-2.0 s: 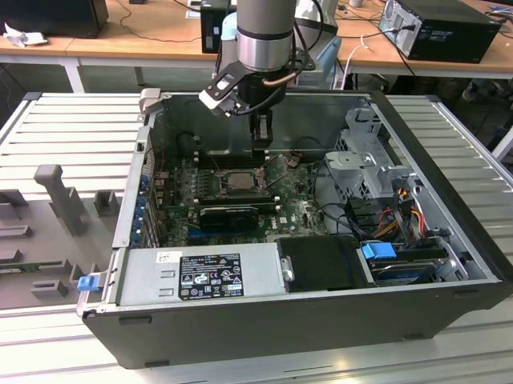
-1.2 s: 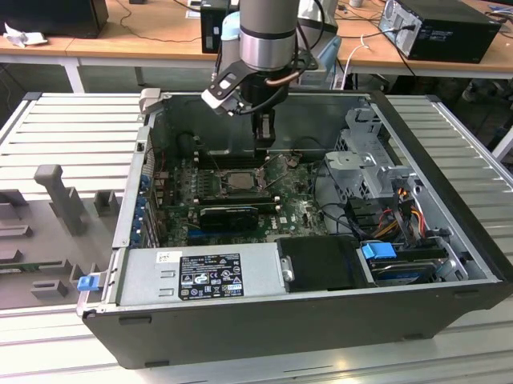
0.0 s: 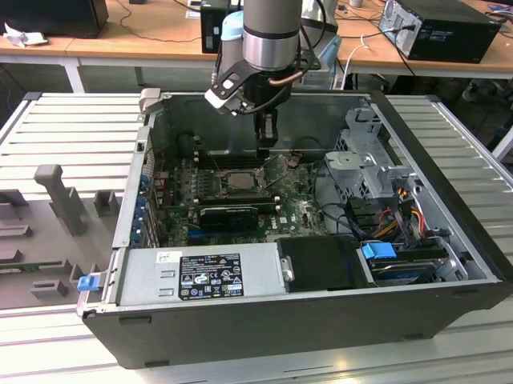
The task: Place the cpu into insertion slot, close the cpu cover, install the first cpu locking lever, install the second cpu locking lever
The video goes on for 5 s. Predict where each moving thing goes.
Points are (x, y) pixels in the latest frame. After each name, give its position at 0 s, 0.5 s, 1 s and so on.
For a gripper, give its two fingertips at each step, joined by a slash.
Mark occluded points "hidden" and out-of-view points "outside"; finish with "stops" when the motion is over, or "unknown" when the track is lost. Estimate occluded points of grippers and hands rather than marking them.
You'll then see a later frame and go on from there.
gripper: (262, 158)/(262, 157) (263, 158)/(263, 157) (265, 157)/(265, 157) (267, 157)/(267, 157) (270, 157)/(270, 157) (272, 157)/(272, 157) (275, 157)/(275, 157) (277, 157)/(277, 157) (283, 157)/(283, 157) (288, 157)/(288, 157) (291, 158)/(291, 157)

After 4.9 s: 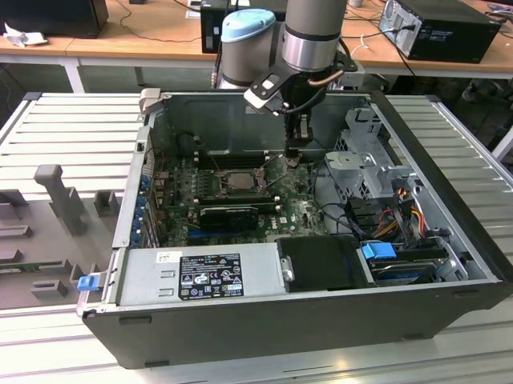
gripper: (291, 157)/(291, 157) (293, 160)/(293, 160) (295, 164)/(295, 164) (292, 165)/(292, 165) (291, 165)/(290, 165) (289, 165)/(289, 165) (287, 165)/(287, 165) (286, 165)/(286, 165) (285, 165)/(284, 165) stops

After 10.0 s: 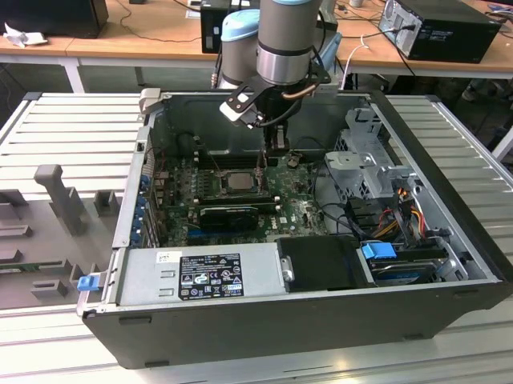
metal cpu cover: (260, 166) (259, 166) (259, 166) (248, 176) (241, 182) stops

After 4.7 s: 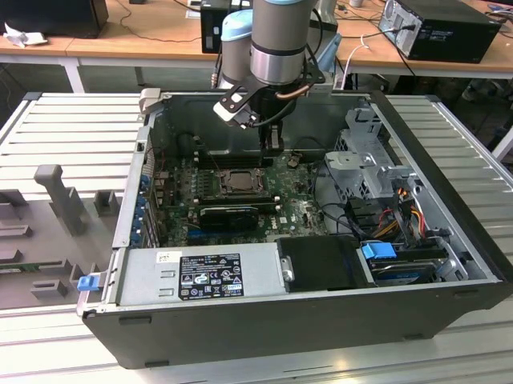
cpu locking lever: (261, 158) (260, 158) (260, 158) (260, 158) (259, 158) (259, 158) (258, 158) (255, 158) (251, 159) (248, 161) (245, 163)
gripper: (266, 166)/(266, 166) (266, 166)/(266, 166) (265, 166)/(265, 166) (265, 166)/(265, 166) (264, 166)/(264, 166) (264, 166)/(264, 166) (263, 166)/(263, 166) (261, 166)/(261, 166) (254, 167)/(254, 166) (248, 168)/(248, 167) (245, 168)/(245, 168)

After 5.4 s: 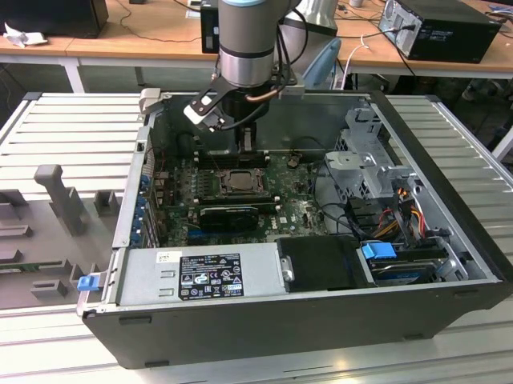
gripper: (244, 168)/(244, 168) (244, 168)/(244, 167) (244, 167)/(244, 167) (244, 166)/(244, 166) (244, 164)/(244, 164) (244, 163)/(244, 163) (244, 162)/(244, 162) (244, 160)/(244, 160) (244, 159)/(244, 159) (244, 157)/(244, 156) (244, 154)/(244, 154)

